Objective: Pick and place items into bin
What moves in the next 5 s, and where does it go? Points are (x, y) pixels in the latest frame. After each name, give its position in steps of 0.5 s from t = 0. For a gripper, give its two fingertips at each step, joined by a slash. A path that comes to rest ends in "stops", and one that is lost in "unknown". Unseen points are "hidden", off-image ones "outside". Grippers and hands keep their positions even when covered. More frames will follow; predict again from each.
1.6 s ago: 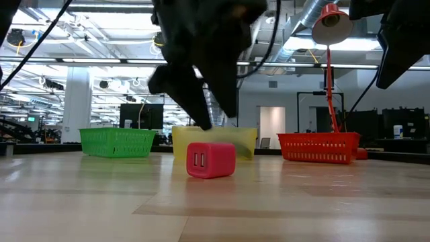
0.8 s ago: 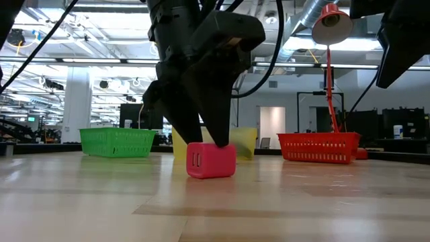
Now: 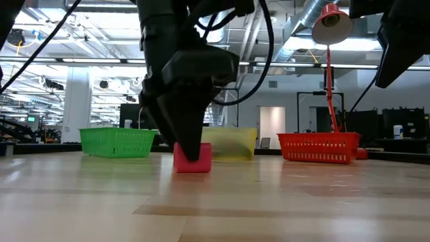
pink USB charger cube: (192, 157) (175, 149) (158, 141) (142, 133) (127, 125) (112, 117) (122, 120) (128, 130) (127, 144) (124, 147) (124, 147)
robot's left gripper: (182, 157)/(195, 161) (184, 159)/(191, 163) (171, 154)/(175, 160) (143, 94)/(143, 102) (139, 96)/(139, 105) (100, 104)/(98, 114) (119, 112)/(118, 121) (122, 107)/(123, 122) (117, 108)/(110, 122) (103, 113)/(94, 127) (136, 62)/(141, 72)
robot's right gripper: (381, 87)/(379, 86) (379, 86)/(377, 86) (379, 86)/(377, 86) (361, 89)/(360, 89) (350, 90)/(349, 90) (348, 90)/(348, 90) (339, 91)/(340, 91) (337, 90)/(338, 90) (338, 90)/(339, 91) (355, 91)/(354, 93) (341, 84)/(340, 87)

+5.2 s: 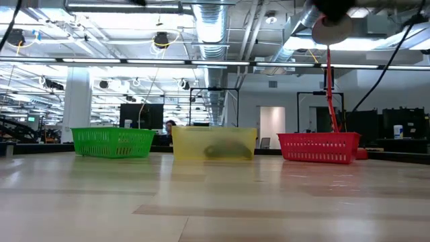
robot's left gripper: (148, 12)/(155, 7) outside (103, 20)/outside (105, 46)/(87, 24) (101, 76)/(84, 61) (89, 112)/(70, 108) (103, 75)/(90, 62) (114, 72)/(109, 60) stops
robot's right gripper: (317, 14)/(311, 27) outside outside (419, 15)/(397, 31) stops

